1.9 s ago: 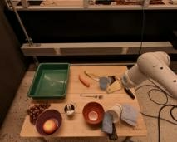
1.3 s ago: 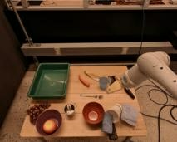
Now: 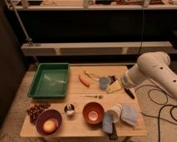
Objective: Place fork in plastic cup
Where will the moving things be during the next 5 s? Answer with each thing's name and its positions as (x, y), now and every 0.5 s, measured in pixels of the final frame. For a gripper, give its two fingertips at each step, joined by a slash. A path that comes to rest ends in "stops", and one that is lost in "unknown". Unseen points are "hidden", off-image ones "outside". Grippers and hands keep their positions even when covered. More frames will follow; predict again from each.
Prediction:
robot's right gripper: (125, 88)/(108, 92) (125, 88)/(108, 92) (117, 87)/(99, 90) (110, 90)/(93, 88) (115, 91)/(99, 88) (112, 92)/(97, 88) (109, 93)/(95, 89) (106, 94)/(93, 90) stops

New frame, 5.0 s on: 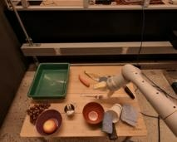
robot's right gripper: (106, 95)/(93, 89) (108, 94)/(96, 88) (107, 94)/(97, 87) (106, 96)/(96, 88) (106, 97)/(95, 90) (106, 98)/(95, 91) (107, 97)/(96, 89) (107, 96)/(96, 89) (106, 96)/(95, 89) stops

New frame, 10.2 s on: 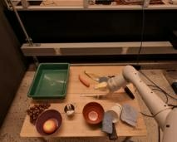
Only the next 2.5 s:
robot's right gripper: (105, 96)/(94, 89) (105, 96)/(94, 89) (105, 96)/(93, 89) (103, 96)/(92, 90) (102, 96)/(92, 91) (99, 95)/(95, 93)

